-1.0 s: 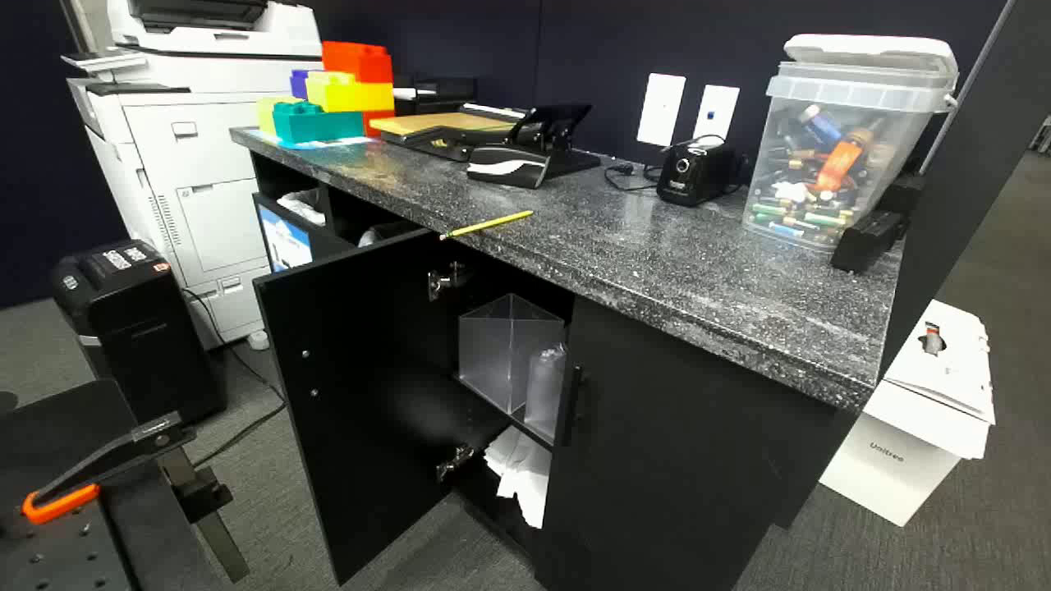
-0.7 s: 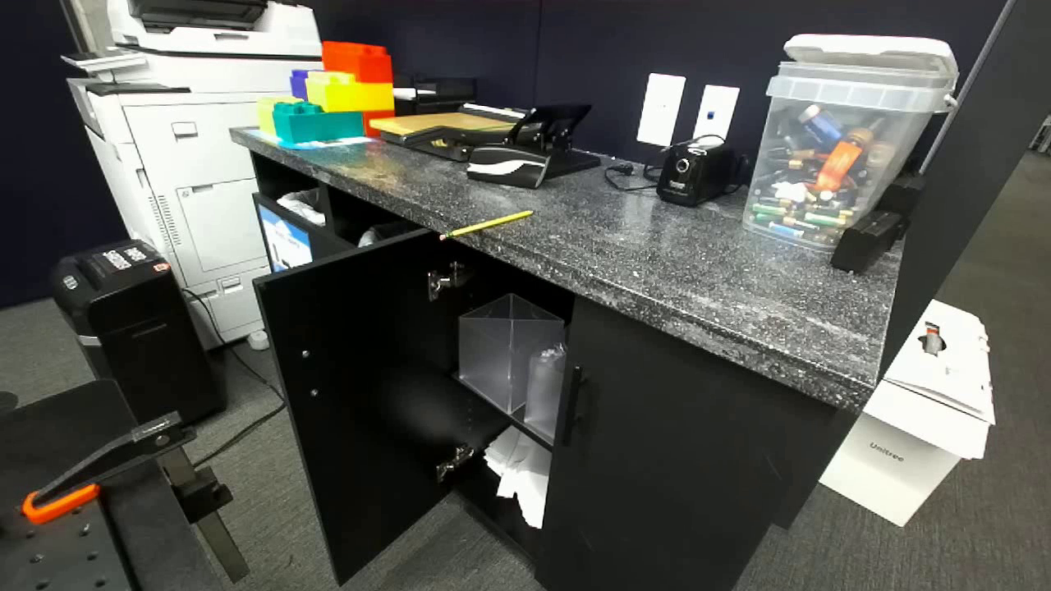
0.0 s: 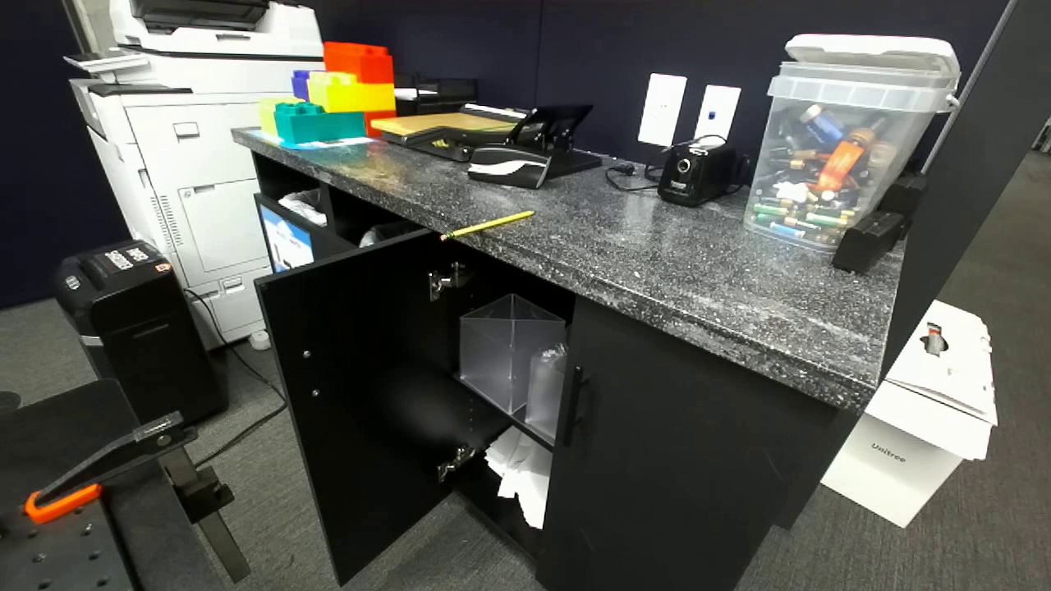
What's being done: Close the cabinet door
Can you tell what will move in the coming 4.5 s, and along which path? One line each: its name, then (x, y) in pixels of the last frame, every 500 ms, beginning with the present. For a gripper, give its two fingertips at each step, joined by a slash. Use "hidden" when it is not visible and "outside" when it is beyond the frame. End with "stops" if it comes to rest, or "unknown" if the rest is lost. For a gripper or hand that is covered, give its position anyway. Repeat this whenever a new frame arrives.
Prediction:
black cabinet door: (365, 392) (365, 392) (365, 392) (366, 393) (368, 395) (372, 397) (415, 418) (468, 420) (476, 417) (476, 417)
gripper: outside (277, 99)/(203, 74) (204, 177)/(146, 152) (248, 246)/(205, 220) (296, 284)/(262, 258) (299, 317)/(268, 288) (339, 378)/(307, 348) (477, 336)/(437, 313) (455, 323)/(412, 297) (460, 325)/(415, 291)

